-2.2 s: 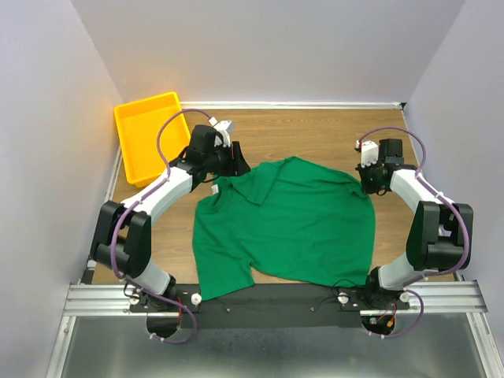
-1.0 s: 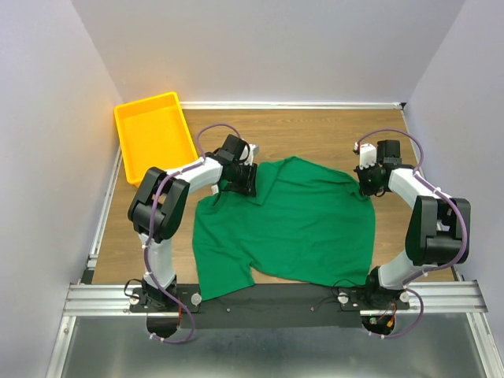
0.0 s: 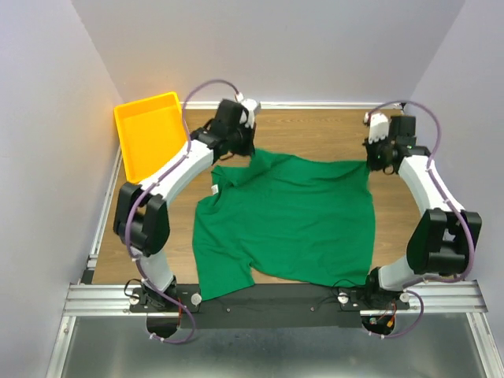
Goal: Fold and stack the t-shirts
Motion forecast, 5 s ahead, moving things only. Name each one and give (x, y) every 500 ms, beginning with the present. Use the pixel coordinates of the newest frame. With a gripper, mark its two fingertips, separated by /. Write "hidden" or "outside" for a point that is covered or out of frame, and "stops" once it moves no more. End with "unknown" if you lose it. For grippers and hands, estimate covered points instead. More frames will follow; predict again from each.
green t-shirt: (284, 220) (303, 114) (291, 67) (311, 175) (300, 228) (301, 206) (301, 191) (302, 148) (304, 85) (303, 173) (291, 215)
robot's left gripper: (254, 150)/(254, 150) (191, 38)/(191, 38) outside (202, 35)/(202, 35) (253, 127)/(253, 127) (244, 110)/(244, 110) (239, 100)/(239, 100) (225, 43)/(225, 43) outside (210, 38)/(210, 38) (251, 117)/(251, 117)
robot's right gripper: (368, 162)/(368, 162) (439, 44)/(439, 44) outside (448, 72)/(448, 72) (365, 167)/(365, 167) (368, 140)/(368, 140) (370, 126)/(370, 126) (404, 70)/(404, 70) outside (422, 81)/(422, 81) (361, 147)/(361, 147)

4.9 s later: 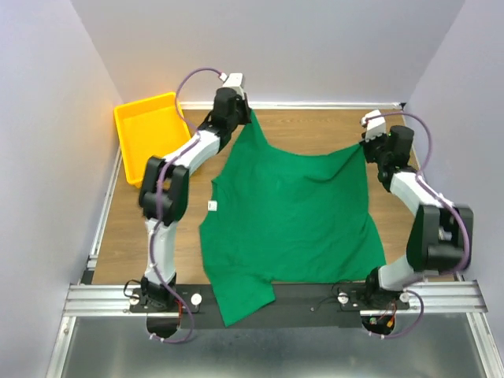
green t-shirt: (290, 218) (295, 201) (298, 191) (298, 187) (298, 187) (298, 187) (298, 186) (299, 186) (299, 185) (299, 188) (300, 191)
robot's left gripper: (250, 109)/(250, 109) (245, 106)/(245, 106) (238, 101)/(238, 101) (237, 98)/(237, 98) (235, 93)/(235, 93) (238, 95)/(238, 95) (239, 97)/(239, 97) (239, 98)/(239, 98) (239, 96)/(239, 96) (239, 101)/(239, 101) (236, 110)/(236, 110)
robot's right gripper: (366, 143)/(366, 143) (362, 133)/(362, 133) (365, 128)/(365, 128) (356, 122)/(363, 119) (357, 125)/(377, 124) (352, 127)/(365, 129) (353, 127)/(357, 128) (357, 128)/(357, 128) (364, 126)/(364, 126) (364, 128)/(364, 128) (366, 136)/(366, 136)

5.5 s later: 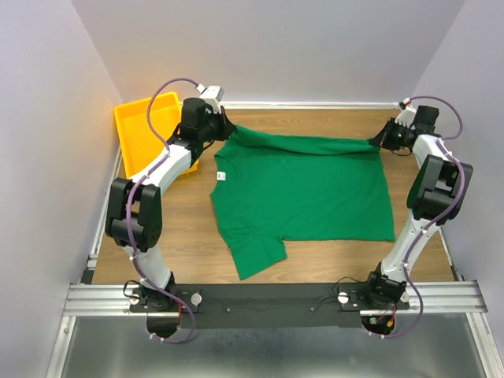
robot's left gripper: (234, 126)/(234, 126) (236, 134)/(236, 134) (240, 143)/(240, 143) (242, 151)/(242, 151) (241, 160)/(241, 160) (242, 161)/(242, 161) (243, 160)/(243, 160) (244, 161)/(244, 161) (244, 164)/(244, 164) (243, 172)/(243, 172) (242, 178)/(242, 178)
robot's right gripper: (370, 143)/(370, 143) (371, 148)/(371, 148) (371, 147)/(371, 147) (370, 153)/(372, 153) (381, 161)/(391, 165) (375, 149)/(383, 154) (371, 149)/(377, 153) (371, 153)/(371, 153) (377, 160)/(377, 160) (379, 179)/(388, 180) (377, 175)/(386, 177)

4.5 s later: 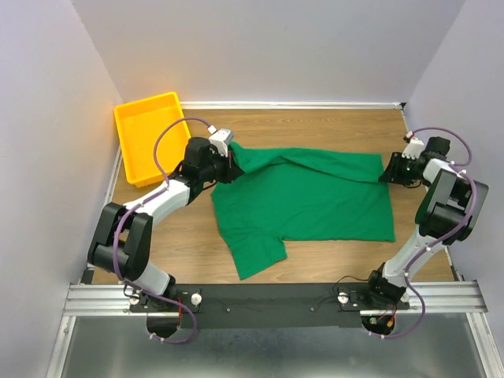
green t-shirt: (300, 203) (300, 205) (300, 205) (300, 205) (300, 205) (300, 205) (300, 204) (300, 203) (301, 202) (309, 191) (309, 191)
robot's left gripper: (243, 172)/(243, 172) (242, 178)/(242, 178) (225, 179)/(242, 182) (225, 159)/(241, 157) (221, 155)/(235, 152) (230, 154)/(230, 154) (218, 151)/(218, 151) (222, 146)/(222, 146) (220, 146)/(220, 146) (222, 142)/(222, 142) (217, 131)/(230, 129)
robot's right gripper: (379, 179)/(387, 180) (378, 175)/(386, 177) (375, 176)/(383, 178) (374, 160)/(382, 163) (373, 157)/(380, 161) (373, 157)/(380, 161) (375, 151)/(382, 156) (373, 156)/(378, 159) (380, 149)/(380, 149) (384, 139)/(384, 139) (384, 135)/(391, 139)

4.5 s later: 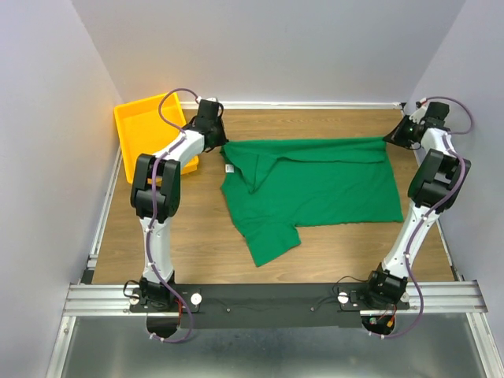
robot's left gripper: (222, 142)/(222, 142) (217, 131)/(230, 128) (248, 136)/(260, 138) (256, 157)/(267, 160) (260, 162)/(266, 164) (264, 164)/(264, 164) (254, 163)/(262, 165) (257, 163)/(262, 165) (257, 164)/(263, 165) (258, 165)/(263, 167) (262, 167)/(262, 167)
robot's right gripper: (384, 140)/(384, 140) (384, 135)/(391, 139) (374, 148)/(382, 152) (369, 159)/(377, 162) stops

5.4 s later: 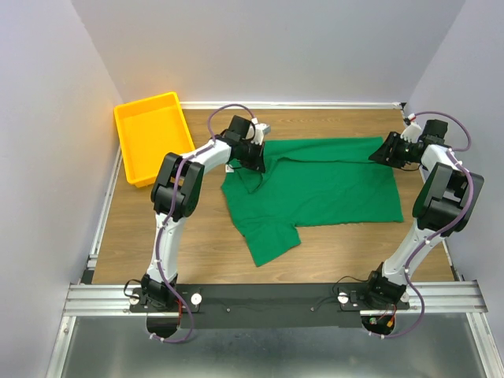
robot's left gripper: (265, 170)/(265, 170) (276, 180)/(279, 182) (296, 185)/(299, 188) (255, 152)/(263, 154) (264, 166)/(272, 167) (275, 170)/(275, 170) (299, 180)/(303, 182) (241, 139)/(252, 139) (224, 151)/(234, 150) (228, 155)/(237, 154) (240, 161)/(249, 160)
robot's right gripper: (369, 158)/(377, 162) (369, 158)/(377, 161) (369, 159)/(376, 162) (368, 161)/(376, 164) (368, 161)/(376, 164) (368, 160)/(376, 164) (369, 159)/(377, 163) (375, 147)/(383, 151) (381, 147)/(387, 151) (381, 154)/(386, 157) (385, 153)/(385, 153)

